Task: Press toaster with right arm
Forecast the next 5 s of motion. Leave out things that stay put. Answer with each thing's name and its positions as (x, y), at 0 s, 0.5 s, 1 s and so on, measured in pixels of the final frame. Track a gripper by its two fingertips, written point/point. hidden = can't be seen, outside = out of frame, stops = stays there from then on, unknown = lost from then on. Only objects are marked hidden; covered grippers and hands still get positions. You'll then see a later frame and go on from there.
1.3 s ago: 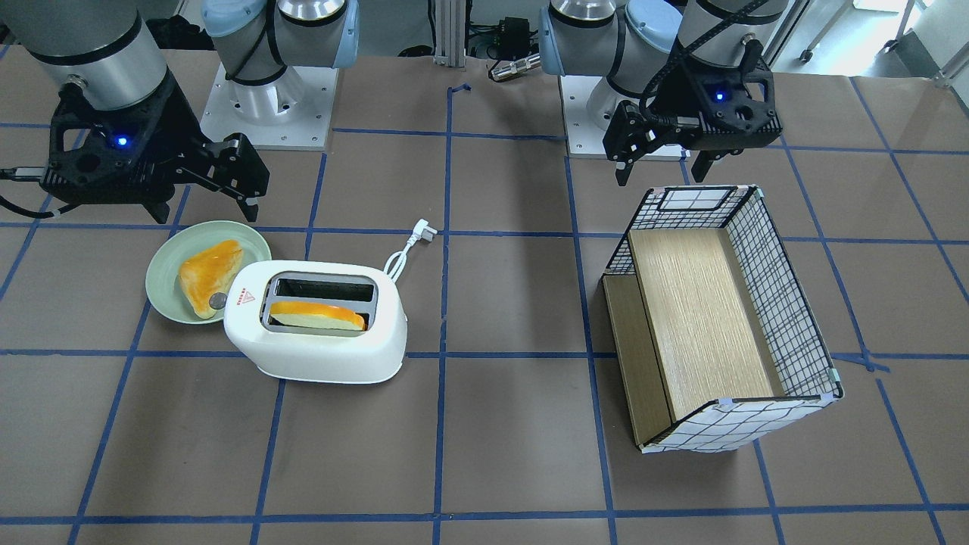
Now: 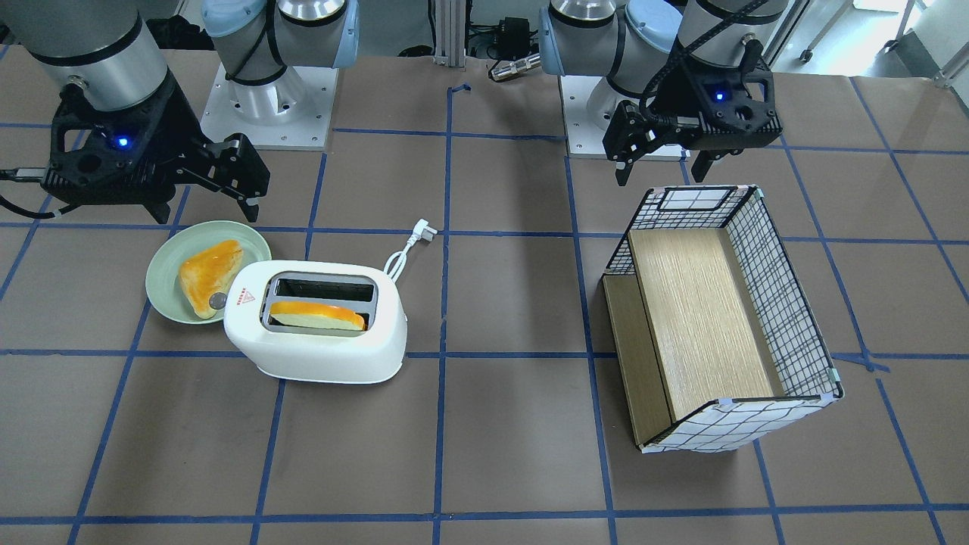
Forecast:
robot's right gripper: (251, 216)/(169, 217) (251, 216)/(168, 217) (231, 220)/(147, 224) (184, 228)/(101, 236) (165, 244)/(98, 257) (178, 258)/(142, 267) (176, 268)/(175, 268) (205, 272)/(205, 272) (197, 294)/(196, 294) (207, 307)/(206, 307) (215, 308)/(215, 308)

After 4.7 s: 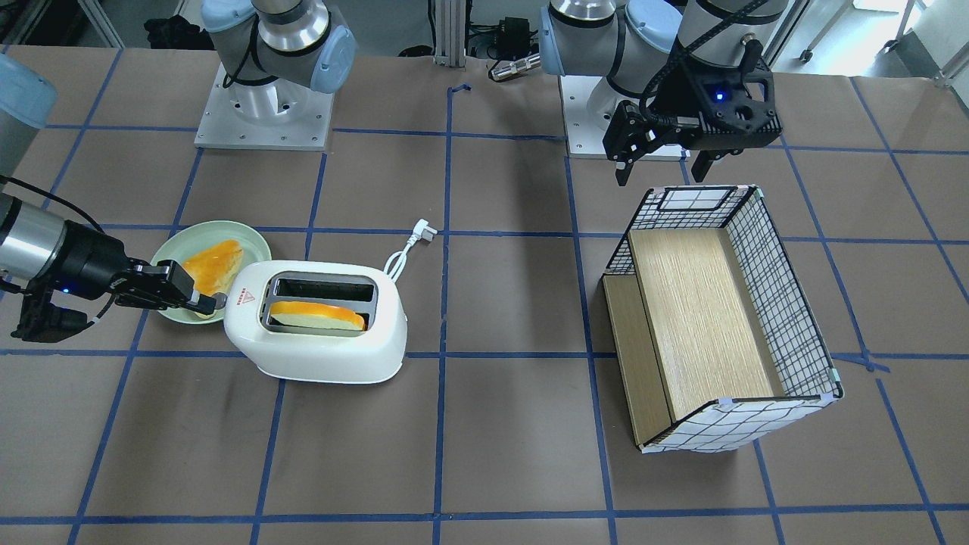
robot's right gripper: (211, 307)/(211, 308) (217, 308)/(217, 308) (224, 308)/(224, 308) (225, 311)/(225, 311) (226, 314)/(226, 314) (229, 316)/(229, 316) (223, 314)/(223, 314) (203, 290)/(203, 290) (118, 248)/(118, 248) (63, 218)/(57, 218) (122, 212)/(68, 204)

